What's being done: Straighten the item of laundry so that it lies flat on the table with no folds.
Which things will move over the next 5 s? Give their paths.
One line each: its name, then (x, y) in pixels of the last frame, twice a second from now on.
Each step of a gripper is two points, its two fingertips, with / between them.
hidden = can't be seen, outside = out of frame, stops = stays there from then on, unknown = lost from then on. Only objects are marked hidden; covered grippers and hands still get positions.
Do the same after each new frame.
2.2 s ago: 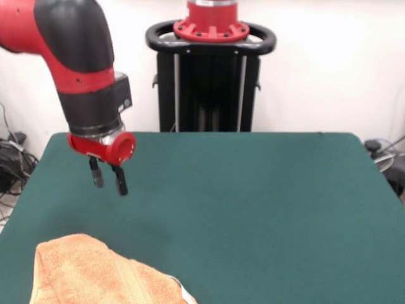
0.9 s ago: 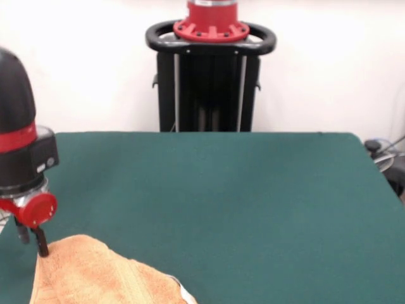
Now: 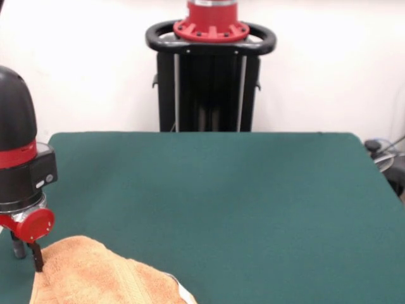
orange towel: (101, 279) (101, 279) (101, 279) (101, 279) (101, 279) (101, 279) (101, 279) (107, 279) (135, 282) (143, 282) (144, 282)
gripper: (37, 269)/(23, 260) (38, 269)/(23, 260) (38, 268)/(24, 259) (38, 267)/(25, 259) (38, 267)/(25, 259) (38, 268)/(25, 260) (37, 268)/(25, 261) (62, 268)/(47, 261) (118, 272)/(99, 266) (112, 270)/(112, 270) (114, 271)/(114, 271)

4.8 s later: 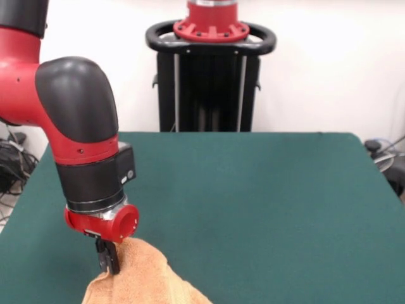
orange towel: (143, 282) (149, 280) (168, 270) (177, 258) (176, 250) (178, 236) (173, 215) (173, 207) stops
gripper: (112, 271)/(112, 271) (122, 265)/(122, 265) (160, 231)/(160, 231) (171, 202)/(171, 202) (170, 190)/(170, 190) (169, 164)/(169, 164) (156, 136)/(156, 136) (164, 136)/(164, 136) (174, 138)/(161, 135) (182, 144)/(169, 139) (191, 158)/(176, 151)

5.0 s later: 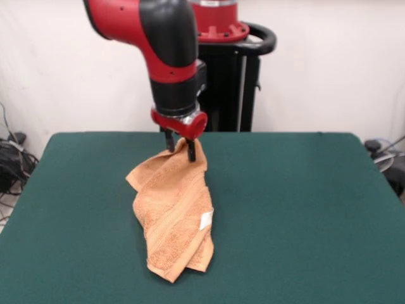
gripper: (191, 158)/(176, 151) (165, 175)/(150, 168) (148, 180)/(134, 172) (144, 210)/(129, 201) (137, 224)/(123, 215) (137, 224)/(123, 215) (133, 224)/(133, 224) (133, 224)/(133, 224) (128, 219)/(128, 219) (109, 180)/(109, 180) (98, 153)/(80, 144)

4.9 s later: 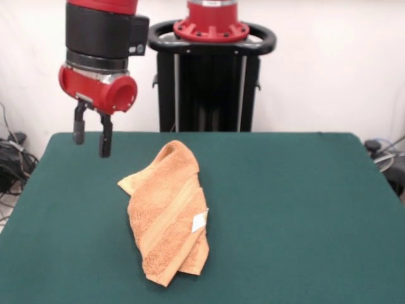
gripper: (100, 152)/(86, 146) (80, 188)/(62, 177) (90, 230)/(71, 219) (116, 251)/(96, 240) (107, 249)/(87, 237) (92, 257)/(76, 245) (122, 267)/(111, 256) (179, 268)/(166, 258) (205, 273)/(190, 263) (190, 299)/(174, 288) (187, 303)/(170, 291)

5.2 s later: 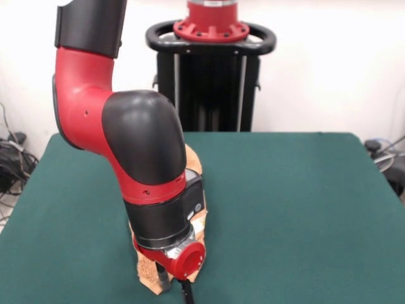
orange towel: (166, 217) (166, 217) (162, 213) (161, 212) (161, 212) (160, 216) (158, 223) (156, 230) (155, 233) (156, 232) (154, 225)
gripper: (186, 303)/(169, 292) (186, 303)/(169, 291) (162, 289)/(146, 277) (152, 266)/(136, 254) (154, 265)/(137, 253) (154, 287)/(138, 275) (146, 302)/(130, 289) (132, 301)/(132, 301) outside outside (120, 265)/(120, 265)

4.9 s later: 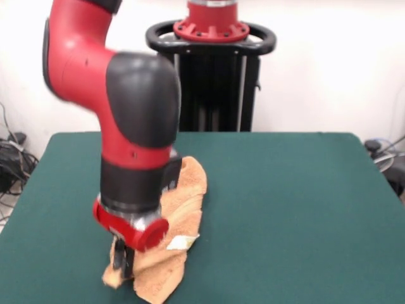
orange towel: (157, 227) (146, 215) (143, 210) (146, 209) (169, 202) (213, 163) (184, 159) (184, 160) (173, 162) (154, 171) (147, 176)
gripper: (124, 277)/(124, 277) (101, 212)/(101, 212) (99, 192)/(99, 192) (117, 182)/(117, 182) (209, 105)/(209, 105) (223, 45)/(223, 45) (200, 41)/(200, 41) (196, 42)/(196, 42) (175, 45)/(175, 45) (149, 53)/(149, 53) (151, 62)/(151, 62)

